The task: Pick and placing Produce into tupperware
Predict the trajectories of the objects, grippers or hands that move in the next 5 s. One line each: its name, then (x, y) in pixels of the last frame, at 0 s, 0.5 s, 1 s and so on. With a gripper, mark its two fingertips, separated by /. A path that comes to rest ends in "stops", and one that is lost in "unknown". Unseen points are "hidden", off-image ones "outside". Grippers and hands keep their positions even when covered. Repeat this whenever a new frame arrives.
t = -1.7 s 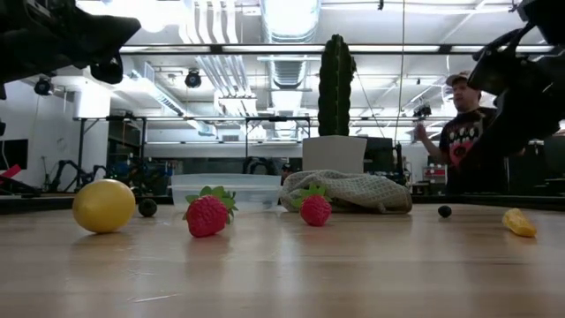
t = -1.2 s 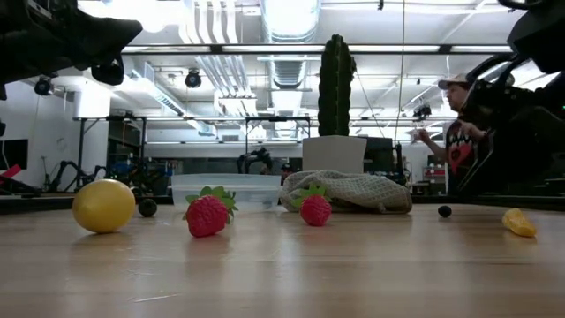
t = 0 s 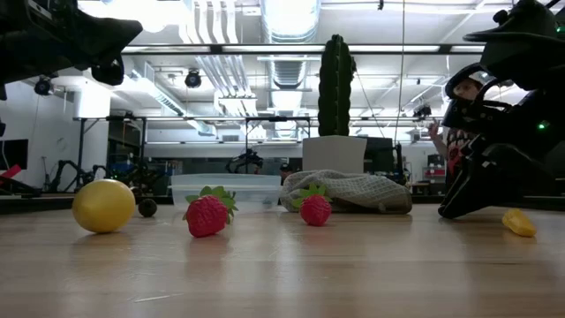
robot's right gripper: (447, 217)/(445, 210) (447, 217)/(445, 213) (446, 216)/(446, 215) (446, 216)/(446, 215) (447, 217)/(445, 213) (442, 217)/(440, 212) (441, 219)/(440, 215) (445, 221)/(444, 219) (443, 219)/(443, 218) (420, 193)/(420, 193) (371, 136)/(371, 137)

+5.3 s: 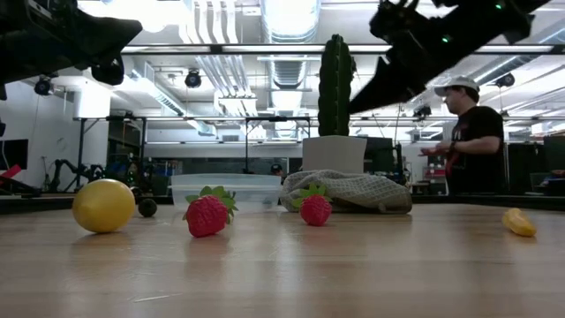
robot's right gripper: (347, 111)/(347, 111) (291, 100)/(292, 100) (252, 149)/(253, 149) (258, 171)/(259, 171) (264, 177)/(264, 176) (263, 177)/(265, 176) (263, 177)/(265, 175) (262, 178)/(265, 175) (261, 178)/(266, 174) (260, 164)/(266, 162) (313, 74)/(311, 82)

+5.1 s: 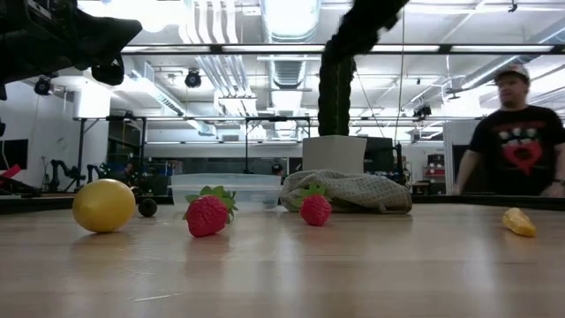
orange segment: (519, 223) (519, 223) (519, 223) (519, 223) (519, 223) (521, 223) (526, 223) (513, 222) (484, 214) (422, 179) (346, 129)
robot's right gripper: (333, 53)/(328, 64) (461, 43)/(432, 59) (529, 110)/(481, 116) (563, 190)/(509, 185) (559, 211)/(504, 203) (562, 233)/(507, 222) (547, 233)/(513, 226) (519, 228)/(513, 226) (492, 219)/(490, 219) (420, 180)/(419, 179) (330, 109)/(329, 109)

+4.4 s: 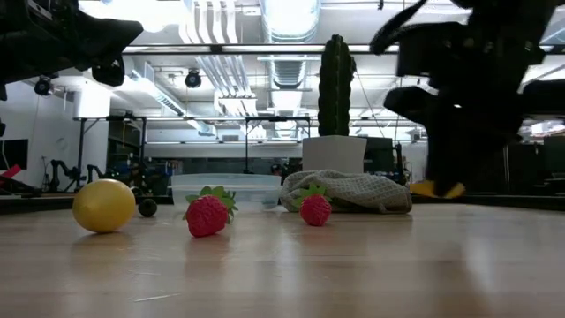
orange segment: (437, 189) (361, 139) (285, 88) (262, 88) (243, 117) (241, 158) (246, 178) (247, 182) (245, 201) stops
robot's right gripper: (436, 190)/(434, 190) (350, 124)/(349, 124) (283, 89)/(283, 89) (259, 86)/(259, 86) (236, 115)/(236, 114) (237, 166)/(237, 166) (246, 179)/(246, 179) (246, 179)/(246, 179) (246, 180)/(247, 179) (244, 157)/(244, 156) (282, 55)/(281, 57)

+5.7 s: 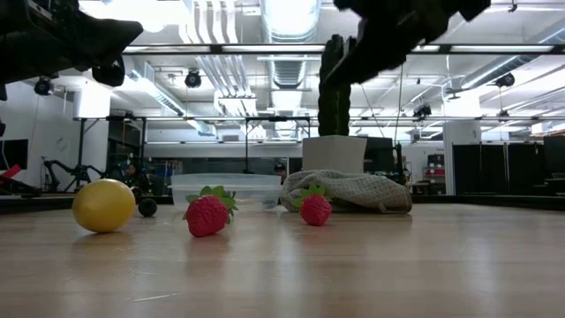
robot's right gripper: (327, 84)/(324, 87) (319, 157)/(316, 157) (314, 167)/(310, 167) (311, 183)/(307, 182) (313, 194)/(310, 193) (312, 193)/(310, 193) (314, 192)/(312, 192) (310, 188)/(307, 189) stops

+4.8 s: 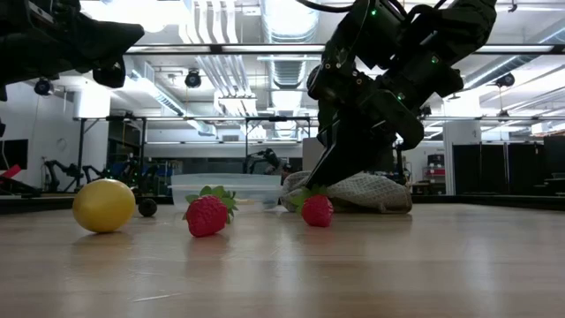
red strawberry: (316, 208) (316, 207) (315, 207) (282, 168) (248, 130) (243, 156) (252, 185) (255, 189) (255, 189) (257, 195) (258, 196)
robot's right gripper: (309, 189)/(308, 189) (310, 190)/(309, 190) (306, 188)/(306, 188) (270, 146)/(270, 147) (247, 115)/(247, 115) (241, 142)/(241, 142) (247, 171)/(247, 171) (251, 173)/(251, 173) (252, 175)/(252, 174) (251, 173)/(252, 171) (237, 102)/(238, 104)

